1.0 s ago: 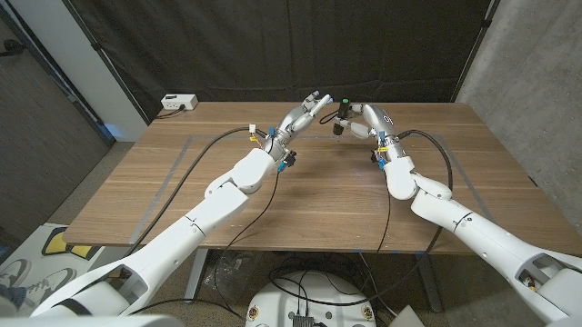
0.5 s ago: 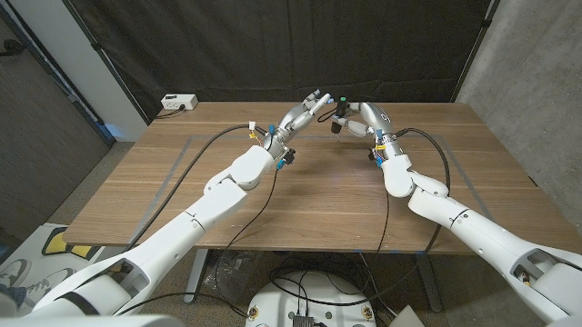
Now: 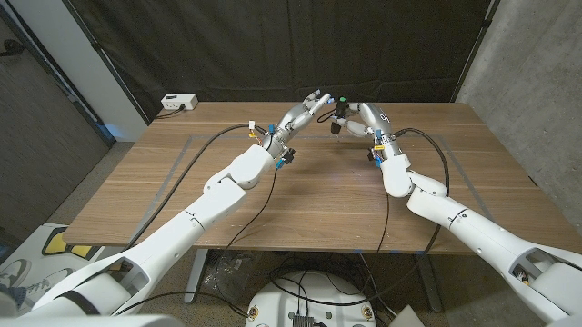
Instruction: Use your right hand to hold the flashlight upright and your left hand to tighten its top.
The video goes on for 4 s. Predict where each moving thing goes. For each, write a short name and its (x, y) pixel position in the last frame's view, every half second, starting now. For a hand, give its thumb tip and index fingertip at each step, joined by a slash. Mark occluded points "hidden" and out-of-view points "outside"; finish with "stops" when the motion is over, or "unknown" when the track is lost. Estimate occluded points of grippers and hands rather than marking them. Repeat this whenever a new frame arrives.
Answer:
left robot hand: (332, 99)/(318, 92) (335, 101)/(321, 94) (338, 99)/(326, 92) (347, 97)/(334, 91) (355, 97)/(343, 91) (362, 99)/(350, 91) (353, 97)/(343, 90) (328, 90)/(319, 87) (307, 85)/(300, 85)

